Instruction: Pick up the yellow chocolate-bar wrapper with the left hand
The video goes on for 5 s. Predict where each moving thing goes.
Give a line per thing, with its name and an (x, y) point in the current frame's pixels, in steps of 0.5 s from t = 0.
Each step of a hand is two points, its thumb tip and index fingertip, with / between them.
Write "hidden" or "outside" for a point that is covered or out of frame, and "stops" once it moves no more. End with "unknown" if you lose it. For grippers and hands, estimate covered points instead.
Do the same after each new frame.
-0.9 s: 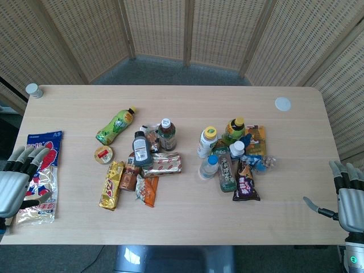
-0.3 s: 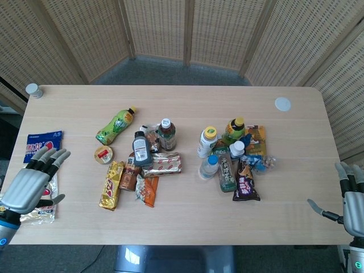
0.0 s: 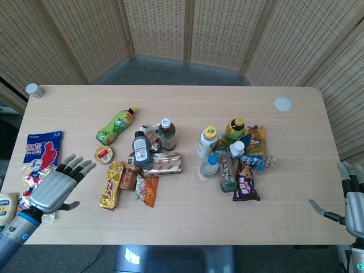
yellow chocolate-bar wrapper: (112, 185) (112, 185) (112, 185) (110, 184) (106, 182) (103, 181) (103, 181) (97, 181) stops
left robot hand: (78, 202)/(95, 164) (98, 214)/(113, 188) (105, 226)/(115, 205) (105, 229)/(115, 207) (94, 226)/(104, 204) (81, 216)/(89, 186) (88, 222)/(100, 190) (83, 224)/(95, 194) (73, 211)/(82, 175) (79, 202)/(90, 167) (89, 195)/(99, 166)
right robot hand: (310, 200)/(338, 163) (315, 201)/(345, 165) (316, 201)/(346, 165) (317, 202)/(348, 166) (316, 203)/(348, 167) (314, 203)/(345, 167) (317, 204)/(349, 168) (316, 204)/(348, 168) (316, 205)/(348, 168) (318, 205)/(351, 168) (321, 206)/(356, 169)

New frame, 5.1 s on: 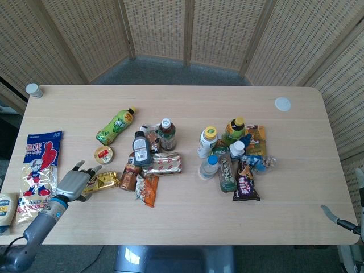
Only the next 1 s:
left robot hand: (91, 194)/(101, 166) (91, 193)/(101, 165) (92, 186)/(97, 169)

